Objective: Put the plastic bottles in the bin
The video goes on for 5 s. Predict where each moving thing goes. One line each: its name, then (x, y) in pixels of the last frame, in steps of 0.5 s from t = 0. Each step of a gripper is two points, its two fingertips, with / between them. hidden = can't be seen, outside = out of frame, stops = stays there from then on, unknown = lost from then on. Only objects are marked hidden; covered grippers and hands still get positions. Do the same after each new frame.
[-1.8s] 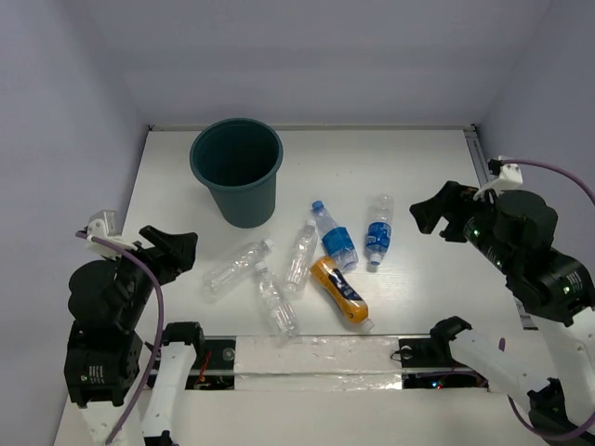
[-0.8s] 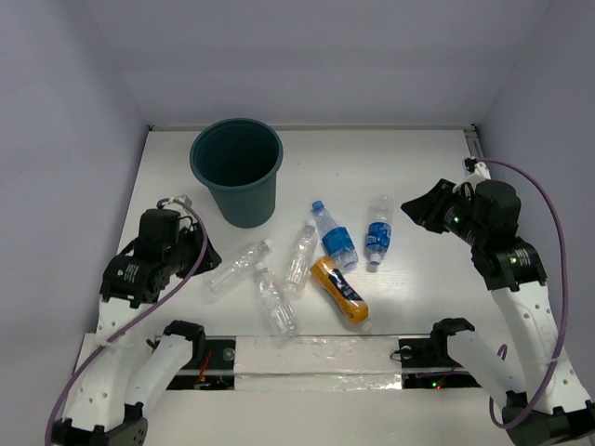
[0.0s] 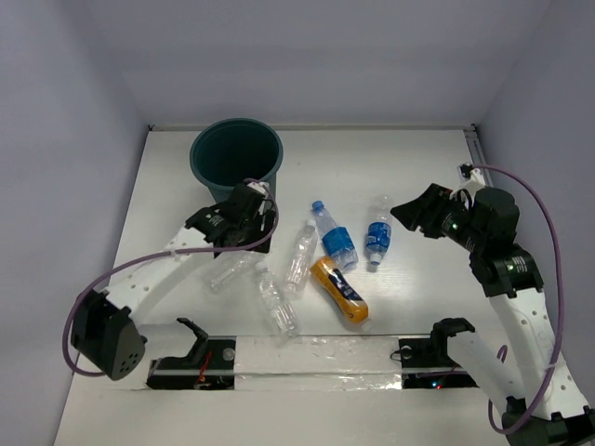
clear plastic bottle: (277, 302) (277, 302) (277, 302) (277, 302) (277, 302) (276, 303) (277, 298) (275, 238) (251, 164) (232, 154) (237, 166)
blue-label bottle with white cap: (378, 231) (378, 231) (378, 231) (378, 231) (378, 231) (378, 231) (382, 224) (391, 206) (375, 180) (332, 143) (268, 122)
robot's left gripper: (241, 240)/(265, 245) (246, 231)/(273, 236) (244, 238)/(267, 235) (262, 308)/(287, 299) (256, 303)/(279, 286) (257, 294)/(279, 279) (258, 294)/(275, 284) (269, 231)/(286, 222) (198, 83)/(220, 69) (192, 111)/(229, 95) (205, 209)/(226, 201)
robot's right gripper: (392, 209)/(407, 212) (395, 208)/(412, 211) (399, 208)/(415, 210) (393, 220)/(407, 222) (381, 213)/(402, 220) (372, 207)/(396, 217) (373, 214)/(388, 220) (388, 181)/(404, 189) (376, 177)/(390, 183) (324, 112)/(338, 118) (258, 83)/(272, 91)

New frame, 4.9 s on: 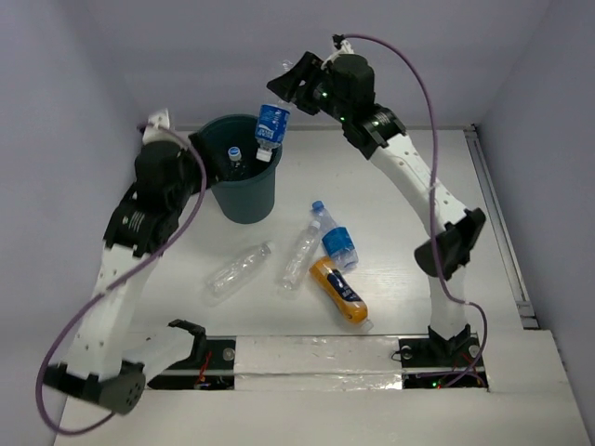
clear plastic bottle: (239, 270) (239, 270) (239, 269) (238, 268) (245, 275) (249, 223) (247, 158) (224, 113) (217, 124) (234, 143) (233, 142)
clear plastic bottle: (300, 257) (300, 257) (300, 257) (300, 257) (300, 259) (299, 260) (298, 261) (297, 261) (298, 238) (291, 164) (267, 125)
blue-label bottle with white cap: (275, 111) (250, 151) (232, 174) (223, 176) (223, 176) hidden hidden (223, 176) (223, 176) hidden hidden
robot's left gripper: (200, 168)/(223, 159) (213, 256)/(243, 247) (229, 258)/(262, 259) (226, 260)/(260, 263) (239, 264)/(266, 266) (241, 260)/(261, 258) (232, 141)/(255, 135) (206, 106)/(227, 97) (191, 112)/(212, 106) (184, 119)/(222, 106) (174, 139)/(209, 126)
robot's right gripper: (269, 84)/(283, 92) (241, 100)/(267, 108) (310, 140)/(312, 141) (331, 212)/(352, 211) (320, 234)/(343, 234) (298, 236)/(322, 239) (294, 238)/(318, 244) (286, 236)/(309, 242) (290, 223)/(307, 228) (286, 130)/(304, 137) (257, 90)/(277, 96)

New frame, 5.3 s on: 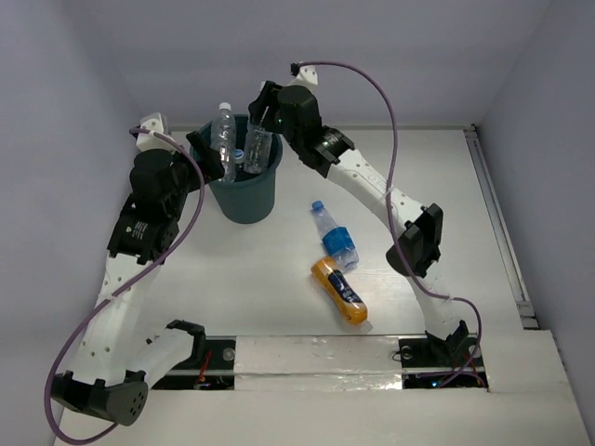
clear plastic bottle: (259, 132) (258, 154) (263, 177) (267, 169) (267, 172) (266, 171) (266, 171) hidden hidden hidden hidden
blue-label bottle with blue cap: (336, 238) (336, 238) (336, 238) (336, 238) (336, 238) (336, 237) (335, 239) (341, 211) (350, 212) (325, 175) (276, 130)
orange bottle: (341, 292) (341, 292) (341, 292) (341, 292) (339, 292) (327, 294) (298, 256) (243, 135) (236, 135) hidden (244, 177)
robot's left gripper: (184, 164)/(217, 152) (192, 168)/(215, 160) (243, 187)/(244, 187) (310, 293)/(338, 288) (318, 297)/(348, 285) (320, 290)/(332, 285) (290, 256)/(302, 250) (225, 120)/(241, 111) (223, 138)/(239, 135) (219, 138)/(258, 128) (211, 133)/(249, 116)
robot's right gripper: (253, 106)/(273, 110) (241, 128)/(270, 129) (296, 128)/(296, 128) (357, 218)/(363, 219) (328, 223)/(352, 223) (316, 225)/(339, 223) (325, 225)/(329, 225) (334, 194)/(339, 194) (343, 192)/(347, 192) (321, 152)/(325, 152) (276, 106)/(281, 107)

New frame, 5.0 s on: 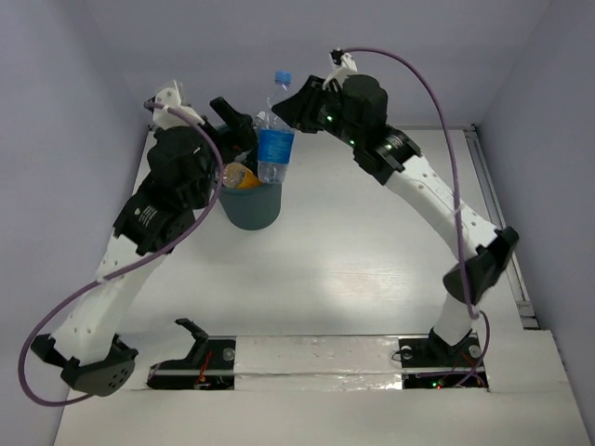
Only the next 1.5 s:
blue-label bottle with blue cap: (276, 130) (270, 136) (260, 152) (260, 152)
orange bottle: (244, 177) (243, 177) (233, 184) (234, 185)
robot's left gripper: (211, 133)/(249, 116) (198, 203)/(230, 186) (194, 205)/(227, 186) (202, 198)/(233, 181)
robot's right gripper: (276, 106)/(281, 106) (266, 116)/(272, 116) (246, 135)/(278, 134) (345, 142)/(345, 142)

